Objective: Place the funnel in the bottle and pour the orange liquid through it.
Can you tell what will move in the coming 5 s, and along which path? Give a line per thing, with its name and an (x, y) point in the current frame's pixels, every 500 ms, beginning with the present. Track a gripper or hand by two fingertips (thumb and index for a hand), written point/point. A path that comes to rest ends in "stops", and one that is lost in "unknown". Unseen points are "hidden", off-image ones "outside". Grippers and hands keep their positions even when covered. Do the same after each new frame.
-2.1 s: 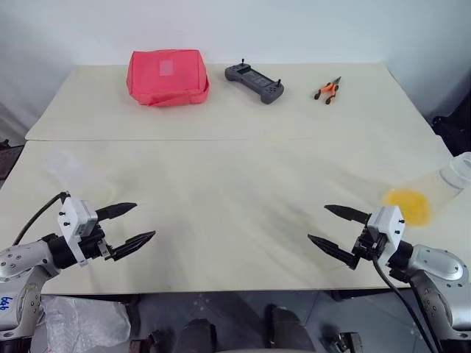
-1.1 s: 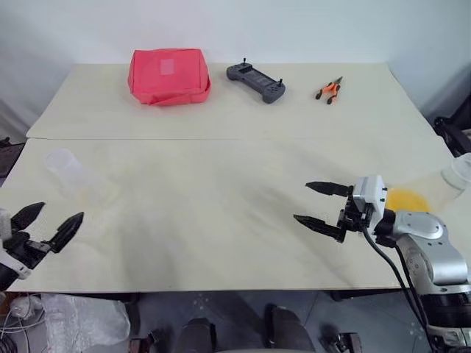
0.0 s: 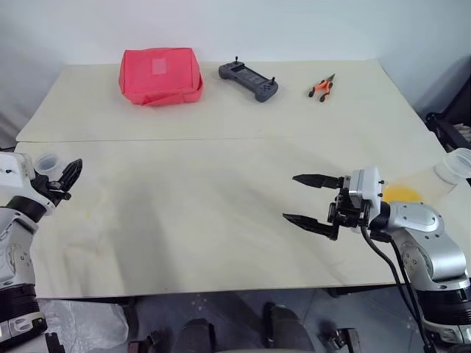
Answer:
small translucent conical flask: (66, 180) (135, 176) (221, 172) (250, 177) (256, 182) (253, 182) stops
left gripper: (37, 160)/(81, 159) (124, 156)/(152, 162) (233, 150)/(241, 167) (269, 155)/(271, 181) (272, 162)/(274, 194) (237, 153)/(243, 185) (167, 144)/(183, 169) (110, 183)/(141, 193) (54, 221)/(99, 218) (41, 249)/(87, 239) (36, 239)/(70, 233)
right gripper: (292, 178)/(283, 214) (305, 180)/(293, 216) (321, 183)/(306, 218) (329, 185)/(311, 220) (332, 184)/(312, 218) (327, 184)/(309, 219) (312, 189)/(300, 227) (300, 195)/(296, 235) (288, 201)/(292, 243) stops

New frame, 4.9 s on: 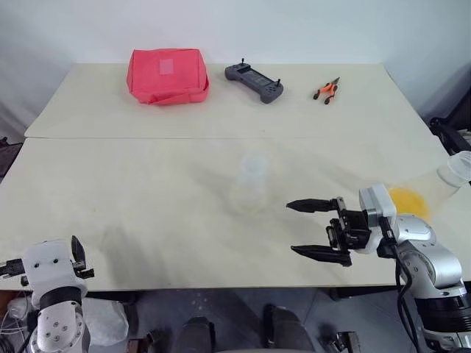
clear plastic funnel: (74, 244) (72, 238) (70, 240) (68, 242) (66, 244) (68, 244) (85, 224) (159, 160) (211, 129) (235, 125) (239, 145)
left gripper: (33, 243)/(74, 235) (49, 224)/(55, 221) (45, 228)/(65, 225) (39, 234)/(73, 230) (34, 240)/(80, 234) (54, 235)/(68, 234) (72, 215)/(81, 213) (153, 149)/(160, 151) (214, 123)/(219, 126) (241, 124)/(245, 128) (241, 146)/(245, 151)
right gripper: (286, 205)/(291, 247) (285, 196)/(286, 237) (282, 195)/(282, 234) (279, 194)/(279, 233) (277, 194)/(277, 233) (280, 196)/(280, 235) (286, 196)/(285, 233) (305, 179)/(297, 215) (316, 172)/(300, 210) (318, 170)/(300, 208) (319, 169)/(300, 207)

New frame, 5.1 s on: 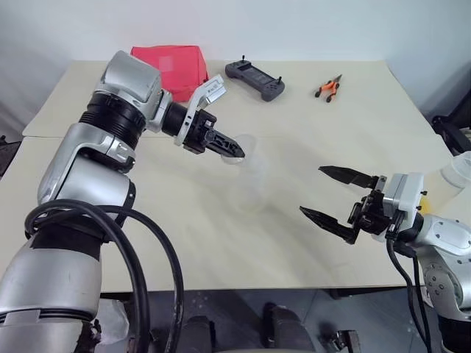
small translucent conical flask: (250, 182) (249, 182) (248, 183) (249, 184) (249, 184) (249, 184) (247, 185) (244, 186) (242, 187) stops
clear plastic funnel: (240, 149) (244, 151) (248, 154) (252, 158) (252, 158) (251, 159) (250, 160) (248, 161) stops
large clear plastic bottle: (433, 188) (433, 188) (433, 188) (433, 188) (433, 188) (431, 188) (429, 187) (425, 186) (424, 184) (400, 169) (362, 143)
left gripper: (241, 151)/(245, 156) (249, 142)/(254, 151) (255, 133)/(261, 145) (255, 132)/(262, 143) (249, 124)/(258, 136) (211, 117)/(218, 142) (199, 150)/(202, 181) (198, 172)/(201, 204) (202, 173)/(205, 206) (201, 171)/(205, 204) (199, 167)/(202, 200)
right gripper: (319, 168)/(300, 207) (320, 169)/(300, 206) (322, 169)/(302, 207) (323, 169)/(303, 207) (325, 168)/(304, 206) (364, 170)/(331, 200) (409, 190)/(367, 204) (467, 209)/(414, 205) (469, 170)/(430, 165) (431, 143)/(398, 147) (370, 112)/(342, 132)

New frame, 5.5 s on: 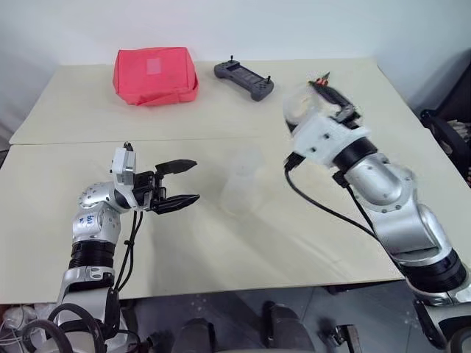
clear plastic funnel: (244, 161) (241, 160) (240, 160) (238, 160) stops
large clear plastic bottle: (324, 118) (304, 110) (291, 105) (286, 105) (282, 101) (281, 97) (281, 94) (279, 90) (276, 88) stops
left gripper: (197, 163)/(200, 196) (195, 163)/(198, 196) (191, 164)/(194, 196) (184, 166)/(188, 198) (179, 164)/(184, 197) (180, 166)/(183, 200) (183, 168)/(185, 202) stops
right gripper: (308, 81)/(286, 118) (276, 93)/(265, 131) (256, 100)/(252, 138) (248, 105)/(248, 142) (242, 109)/(247, 144) (240, 110)/(248, 144) (239, 111)/(249, 143) (236, 110)/(247, 141) stops
human hand: outside (468, 164)/(465, 170) (467, 162)/(463, 168) (466, 161)/(462, 168) (465, 160)/(461, 167) (464, 158)/(459, 166) (461, 157)/(456, 164) stops

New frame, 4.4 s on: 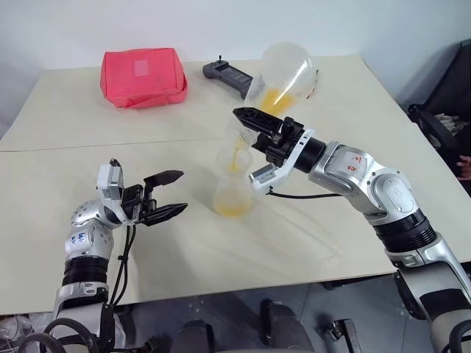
large clear plastic bottle: (275, 88) (274, 90) (274, 90) (273, 87) (272, 82) (273, 79) (272, 81) (267, 84) (285, 90) (320, 138) (334, 156)
left gripper: (184, 173)/(188, 204) (183, 171)/(187, 203) (185, 170)/(188, 202) (185, 169)/(189, 202) (185, 167)/(190, 199) (185, 167)/(189, 198) (185, 167)/(189, 198) (185, 167)/(189, 198) (186, 158)/(191, 188) (189, 162)/(197, 189) (185, 165)/(197, 188)
right gripper: (233, 111)/(244, 140) (233, 112)/(244, 140) (233, 112)/(244, 140) (231, 112)/(244, 139) (231, 112)/(244, 137) (232, 112)/(244, 136) (232, 115)/(244, 138) (229, 121)/(243, 142) (246, 102)/(250, 137) (352, 97)/(316, 106) (369, 126)/(327, 130)

